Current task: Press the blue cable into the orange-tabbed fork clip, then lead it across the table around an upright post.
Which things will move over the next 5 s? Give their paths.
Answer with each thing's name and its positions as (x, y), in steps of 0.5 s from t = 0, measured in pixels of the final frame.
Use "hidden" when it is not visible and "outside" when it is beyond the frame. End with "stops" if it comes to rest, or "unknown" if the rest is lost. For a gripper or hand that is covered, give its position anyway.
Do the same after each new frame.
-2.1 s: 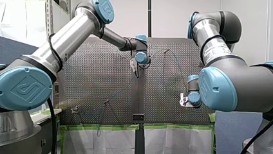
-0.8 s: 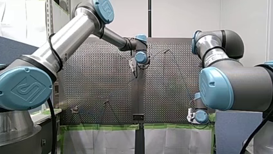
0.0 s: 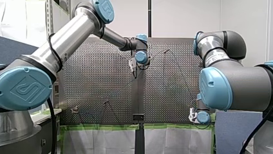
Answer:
blue cable: (134, 81) (134, 81) (134, 81) (134, 81) (134, 82) (134, 82) (135, 83) (136, 86) (137, 94) (137, 119) (136, 134)
robot's left gripper: (147, 61) (147, 63) (147, 63) (148, 63) (146, 63) (146, 61) (149, 63) (154, 67) (157, 64) (151, 58) (147, 52)
robot's right gripper: (207, 118) (207, 118) (203, 118) (199, 122) (193, 125) (190, 127) (193, 119) (198, 116) (204, 116) stops

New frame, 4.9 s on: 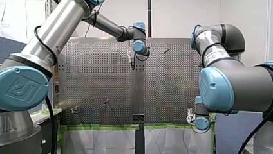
blue cable: (136, 134) (135, 134) (133, 134) (130, 135) (128, 136) (127, 136) (127, 136) (127, 135) (127, 131) (128, 127) (129, 123)
robot's left gripper: (147, 52) (150, 49) (154, 42) (158, 39) (154, 43) (151, 44) (151, 44) (150, 45) (150, 45) stops
robot's right gripper: (206, 117) (205, 116) (205, 116) (205, 116) (204, 116) (204, 117) (204, 116) (202, 112) (197, 101) (190, 87) (188, 79)

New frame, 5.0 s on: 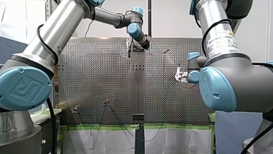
blue cable: (129, 123) (130, 118) (130, 113) (131, 108) (131, 104) (130, 102) (128, 99) (126, 96) (125, 93) (124, 91) (123, 90)
robot's left gripper: (148, 46) (147, 46) (147, 46) (147, 46) (149, 49) (153, 47) (161, 43) (165, 45) (160, 46) (157, 44) (152, 40)
robot's right gripper: (188, 79) (190, 71) (190, 59) (191, 50) (191, 36) (193, 33) (192, 32) stops

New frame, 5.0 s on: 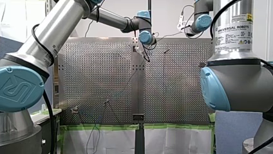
blue cable: (123, 90) (121, 89) (120, 88) (121, 88) (122, 88) (123, 89) (124, 90) (124, 89) (126, 88) (128, 86) (130, 84)
robot's left gripper: (152, 40) (149, 40) (147, 41) (147, 45) (148, 49) (150, 54) (151, 58) (149, 59) (146, 59) stops
robot's right gripper: (190, 32) (189, 35) (189, 34) (190, 35) (190, 40) (190, 49) (186, 57) (184, 66) (185, 83) (187, 93) (191, 103)

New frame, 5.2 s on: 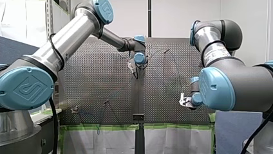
robot's left gripper: (145, 60) (144, 60) (144, 61) (145, 62) (147, 66) (146, 69) (144, 65) (148, 62) (155, 48) (160, 47) (163, 47)
robot's right gripper: (193, 106) (197, 114) (201, 116) (201, 119) stops

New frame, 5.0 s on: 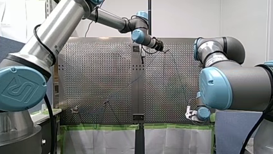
robot's left gripper: (163, 47) (163, 47) (162, 48) (158, 50) (153, 50) (150, 49) (145, 43) (142, 35) (139, 27) (137, 22) (138, 36)

